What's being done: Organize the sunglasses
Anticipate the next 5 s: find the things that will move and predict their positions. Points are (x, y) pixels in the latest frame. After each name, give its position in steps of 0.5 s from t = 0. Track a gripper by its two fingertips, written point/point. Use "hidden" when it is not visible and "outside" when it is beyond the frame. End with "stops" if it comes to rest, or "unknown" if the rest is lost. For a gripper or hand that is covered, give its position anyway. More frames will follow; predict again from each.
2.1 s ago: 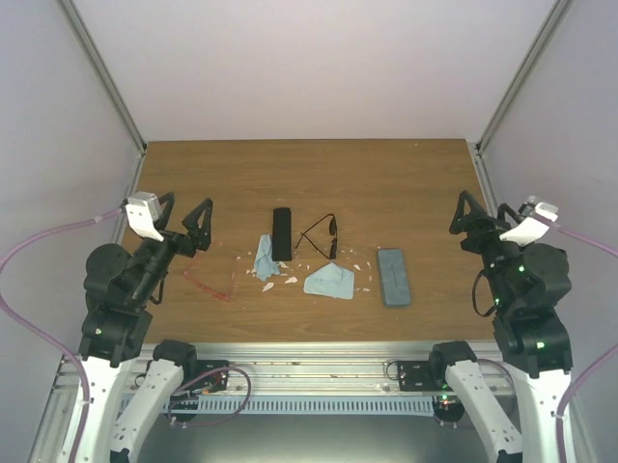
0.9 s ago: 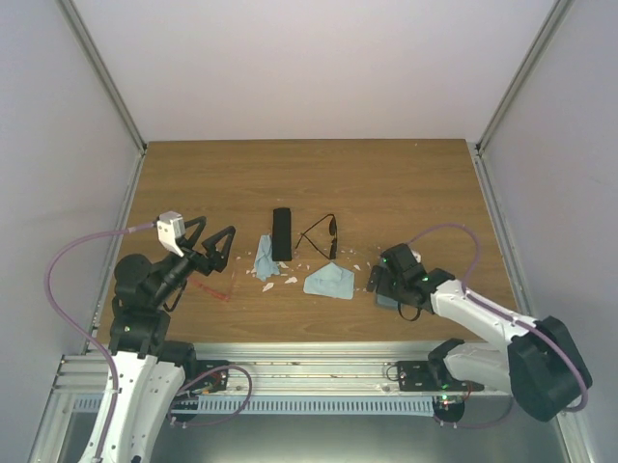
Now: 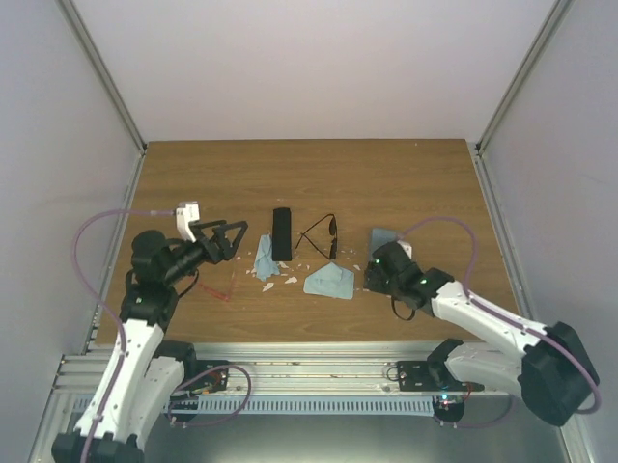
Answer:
grey glasses case with green lining: (383, 258) (352, 221) (336, 217) (335, 218) (336, 220) (337, 220) (333, 217) (328, 216) (328, 218) (330, 224) (348, 232)
robot's left gripper: (225, 222)/(246, 223) (301, 222)/(311, 221) (329, 216)/(332, 216) (333, 215)/(333, 217) (334, 218)/(335, 219) (331, 219)/(332, 221) (326, 220)/(325, 225) (314, 219)/(315, 226) (309, 218)/(314, 222) (309, 223)/(317, 224) (310, 230)/(321, 226)
robot's right gripper: (367, 273)/(391, 279) (341, 239)/(355, 240) (333, 238)/(337, 239) (333, 238)/(334, 239) (334, 235)/(337, 235) (341, 230)/(341, 234) (349, 216)/(346, 225) (356, 209)/(354, 216) (352, 213)/(353, 217) (353, 220)/(355, 223) (363, 231)/(366, 234)

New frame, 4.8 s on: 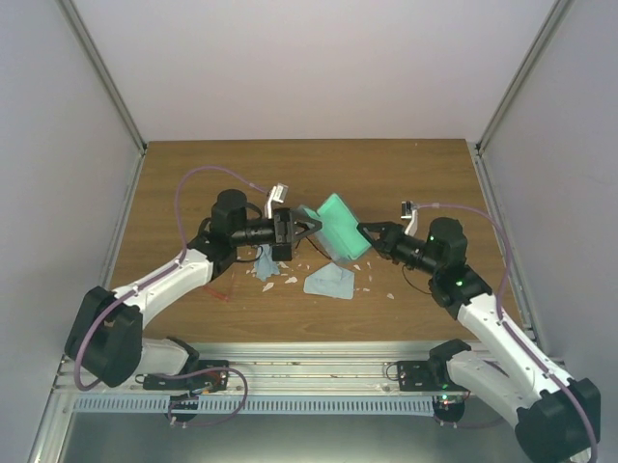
grey glasses case with green lining: (334, 229) (368, 236) (388, 241) (386, 242) (385, 241) (387, 237) stops
smooth light blue cleaning cloth: (330, 282) (330, 282) (330, 282) (330, 282) (330, 282) (330, 282) (330, 282) (330, 282) (330, 282) (332, 288) (340, 298)
robot's left gripper: (310, 228)/(320, 225) (302, 232)/(318, 227) (287, 251)/(306, 248) (284, 251)/(305, 248) (285, 252)/(305, 251) (291, 266)/(312, 265) (291, 267)/(313, 267) (294, 275)/(315, 275) (293, 280)/(312, 280) (294, 283)/(312, 283) (318, 288)/(332, 291)
robot's right gripper: (359, 227)/(361, 229) (392, 230)/(395, 233) (404, 235)/(409, 237) (394, 235)/(407, 238) (361, 236)/(375, 237) (359, 263)/(370, 266) (379, 260)/(399, 266) (360, 260)/(380, 262) (345, 290)/(356, 289) (350, 297)/(350, 297) (362, 309)/(372, 310)

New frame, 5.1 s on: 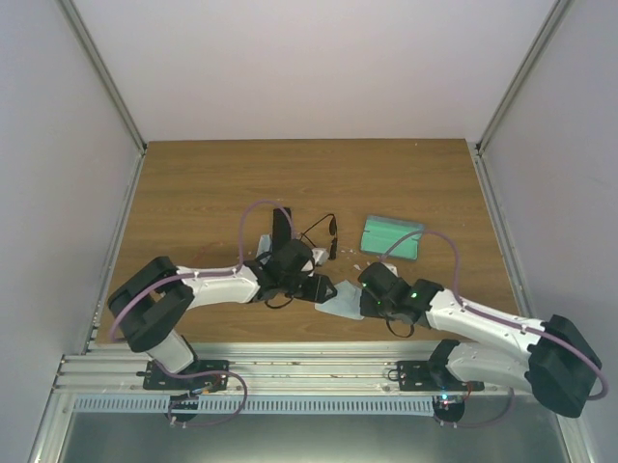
robot's left gripper: (324, 291)/(336, 293) (334, 296)/(344, 298) (316, 295)/(326, 296) (346, 291)/(356, 293) (351, 295)/(359, 297) (321, 273)/(330, 275) (329, 263)/(339, 265) (329, 296)/(336, 297) (321, 302)/(328, 303) stops
robot's right gripper: (364, 303)/(371, 304) (359, 310)/(360, 310) (359, 308)/(359, 308) (359, 303)/(359, 303) (360, 313)/(360, 313) (360, 313)/(360, 313) (360, 312)/(360, 312) (362, 309)/(362, 309) (343, 292)/(343, 292) (349, 279)/(349, 279) (351, 276)/(353, 276)

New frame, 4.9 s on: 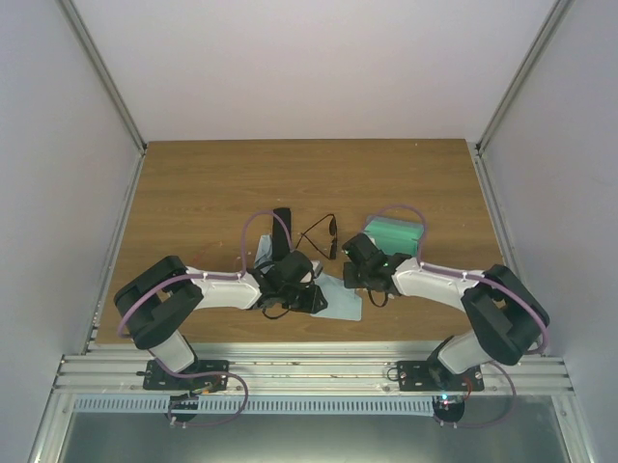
robot's left gripper: (320, 305)/(327, 305) (319, 305)/(326, 306) (317, 307)/(324, 307) (313, 289)/(323, 290) (307, 290)/(319, 290) (308, 286)/(325, 288) (315, 282)/(330, 283) (319, 281)/(332, 282) (322, 282)/(328, 282) stops
robot's right gripper: (353, 274)/(354, 274) (351, 283)/(352, 283) (361, 274)/(362, 274) (349, 283)/(354, 283) (347, 312)/(352, 312) (358, 299)/(374, 299) (368, 274)/(378, 274) (364, 278)/(370, 278) (363, 277)/(366, 277) stops

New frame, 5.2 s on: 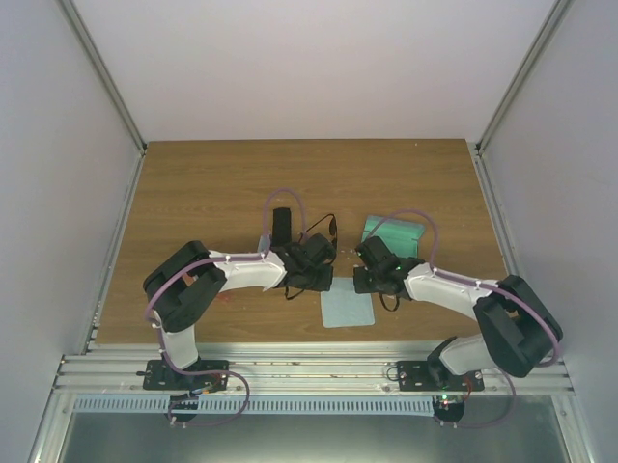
robot's left gripper: (325, 280)/(325, 280) (322, 277)/(322, 277) (321, 287)/(321, 287) (322, 290)/(323, 290) (321, 297)/(322, 297) (322, 297)/(324, 298) (317, 307)/(328, 310) (322, 302)/(330, 304) (323, 314)/(328, 315) (327, 303)/(332, 305) (323, 300)/(327, 301)
robot's right gripper: (362, 279)/(362, 279) (360, 275)/(360, 275) (362, 284)/(362, 284) (364, 286)/(364, 286) (363, 296)/(363, 296) (363, 299)/(364, 299) (354, 310)/(362, 310) (355, 309)/(363, 309) (356, 315)/(361, 315) (361, 305)/(367, 306) (345, 300)/(350, 300)

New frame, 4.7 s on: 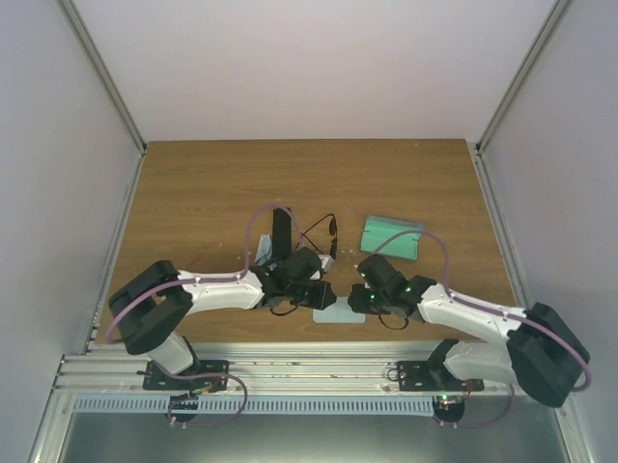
smooth light blue cleaning cloth: (339, 310) (339, 310) (339, 310) (339, 310) (339, 310) (339, 310) (339, 309) (341, 302) (360, 269) (384, 247) (386, 245)
robot's left gripper: (332, 299)/(335, 300) (321, 298)/(325, 298) (305, 296)/(320, 297) (300, 307)/(315, 306) (307, 308)/(319, 307) (313, 308)/(322, 307) (319, 307)/(323, 307) (325, 301)/(325, 301) (348, 261)/(348, 261) (374, 239)/(374, 239) (375, 235)/(376, 235)
robot's right gripper: (349, 301)/(355, 302) (354, 298)/(359, 298) (364, 295)/(374, 296) (360, 309)/(368, 309) (355, 309)/(359, 309) (357, 309)/(358, 309) (357, 308)/(357, 308) (359, 300)/(359, 300) (378, 266)/(378, 266) (406, 245)/(406, 245) (410, 241)/(410, 241)

